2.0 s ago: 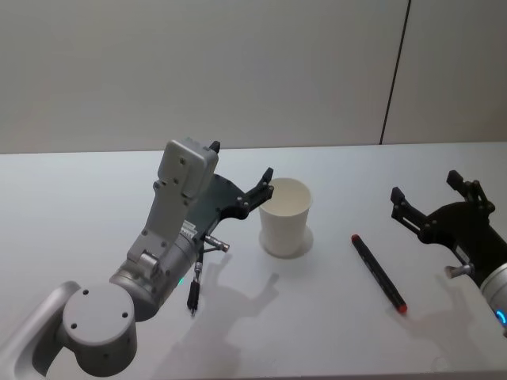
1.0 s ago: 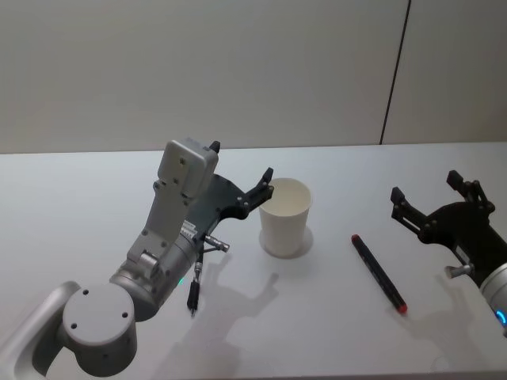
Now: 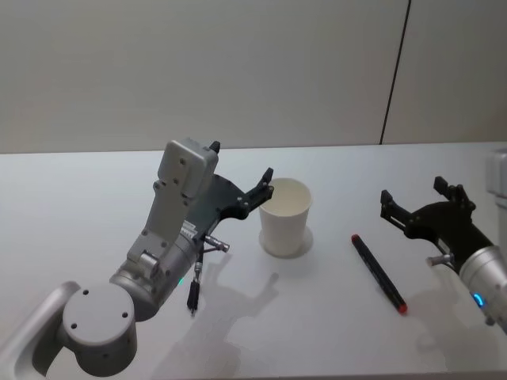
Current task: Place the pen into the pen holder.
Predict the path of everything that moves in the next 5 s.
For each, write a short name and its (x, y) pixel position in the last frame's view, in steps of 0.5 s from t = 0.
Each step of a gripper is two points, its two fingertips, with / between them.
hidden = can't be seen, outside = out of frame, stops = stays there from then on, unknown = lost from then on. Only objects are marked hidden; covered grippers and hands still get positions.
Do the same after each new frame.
black marker with red ends: (379, 273) (379, 273) (379, 273) (379, 273) (379, 273) (378, 273) (376, 273) (375, 252) (375, 211) (369, 179) (353, 162)
robot's right gripper: (383, 196)/(434, 182) (368, 214)/(416, 201) (359, 236)/(406, 224) (355, 251)/(400, 240) (352, 261)/(395, 251) (356, 266)/(380, 260) (361, 265)/(373, 263) (362, 245)/(371, 243) (365, 202)/(374, 200) (361, 163)/(370, 160) (344, 142)/(354, 138)

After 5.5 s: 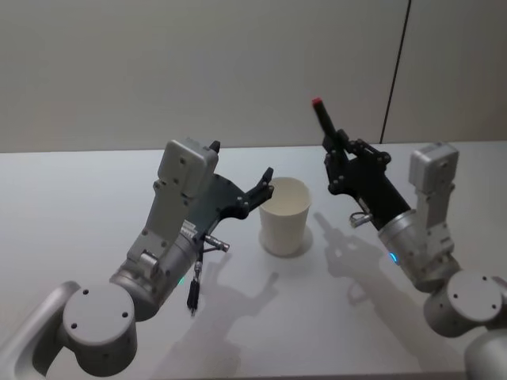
black marker with red ends: (337, 145) (315, 142) (294, 140) (280, 144) (280, 155) (291, 194) (297, 203) stops
robot's right gripper: (326, 139)/(335, 135) (302, 136)/(310, 132) (281, 133)/(289, 129) (268, 138)/(276, 134) (267, 140)/(275, 136) (258, 144)/(285, 129) (253, 147)/(295, 123) (267, 127)/(310, 108) (286, 118)/(331, 103) (322, 123)/(369, 111) (366, 136)/(415, 129)

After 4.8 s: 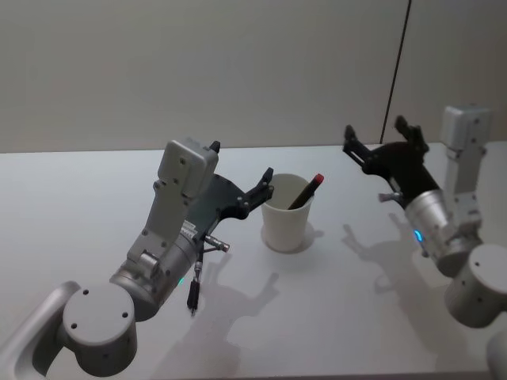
robot's left gripper: (215, 147)/(266, 173) (215, 147)/(266, 173) (215, 147)/(266, 173) (211, 152)/(261, 177) (194, 176)/(243, 195) (182, 208)/(230, 221) (176, 237)/(222, 248) (172, 261)/(217, 271) (171, 276)/(215, 285) (178, 285)/(206, 292) (179, 291)/(203, 297)
robot's right gripper: (349, 131)/(397, 121) (387, 145)/(437, 139) (410, 156)/(461, 153) (417, 160)/(468, 158) stops

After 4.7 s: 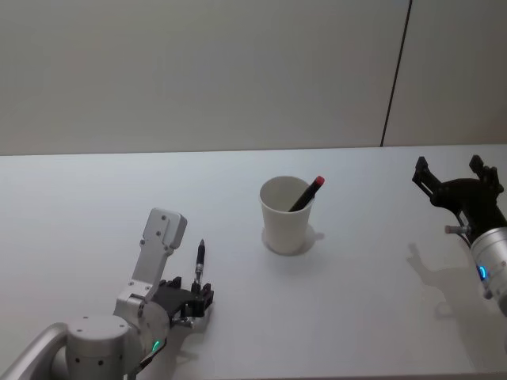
black and silver pen: (197, 279) (198, 279) (208, 277) (211, 271) (199, 233) (191, 183) (216, 157) (248, 137) (278, 122) (296, 128) (301, 132)
robot's left gripper: (178, 288)/(204, 294) (181, 291)/(203, 297) (197, 290)/(205, 293) (200, 285)/(209, 288) (187, 246)/(196, 249) (175, 197)/(185, 201) (188, 161)/(198, 165) (219, 145)/(229, 151) (254, 142)/(263, 150) (269, 146)/(277, 154) (274, 147)/(282, 156)
robot's right gripper: (419, 162)/(471, 159) (419, 162)/(471, 159) (419, 162)/(471, 159) (419, 162)/(471, 159) (419, 162)/(471, 159) (419, 162)/(471, 159) (419, 162)/(471, 159) (419, 162)/(471, 159) (408, 161)/(458, 156) (386, 159)/(433, 149) (367, 160)/(408, 144)

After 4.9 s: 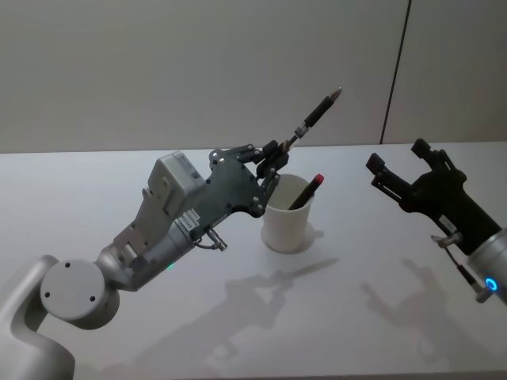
black and silver pen: (301, 131) (303, 132) (303, 132) (303, 132) (303, 132) (303, 132) (303, 132) (304, 129) (306, 126) (310, 126) (313, 132)
robot's left gripper: (273, 147)/(281, 156) (275, 148)/(283, 157) (276, 148)/(283, 157) (276, 148)/(283, 157) (276, 148)/(283, 157) (276, 148)/(283, 157) (276, 148)/(283, 157) (273, 143)/(289, 160) (264, 132)/(299, 171) (261, 129)/(301, 174) (261, 129)/(301, 174)
robot's right gripper: (370, 160)/(413, 144) (358, 153)/(393, 137) (345, 137)/(373, 129) (319, 129)/(344, 126) (299, 122)/(324, 120) (295, 113)/(311, 112) (303, 107)/(307, 107) (306, 101)/(309, 101) (308, 97)/(311, 98) (317, 94)/(321, 94) (328, 98)/(333, 97)

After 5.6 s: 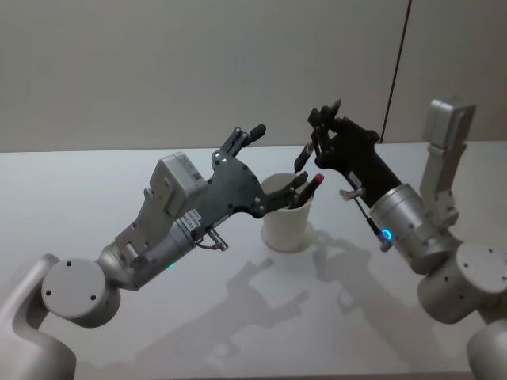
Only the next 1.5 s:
black and silver pen: (316, 139) (307, 146) (301, 195) (299, 200)
robot's right gripper: (313, 114)/(319, 112) (302, 123)/(309, 120) (290, 129)/(311, 121) (280, 134)/(323, 118)

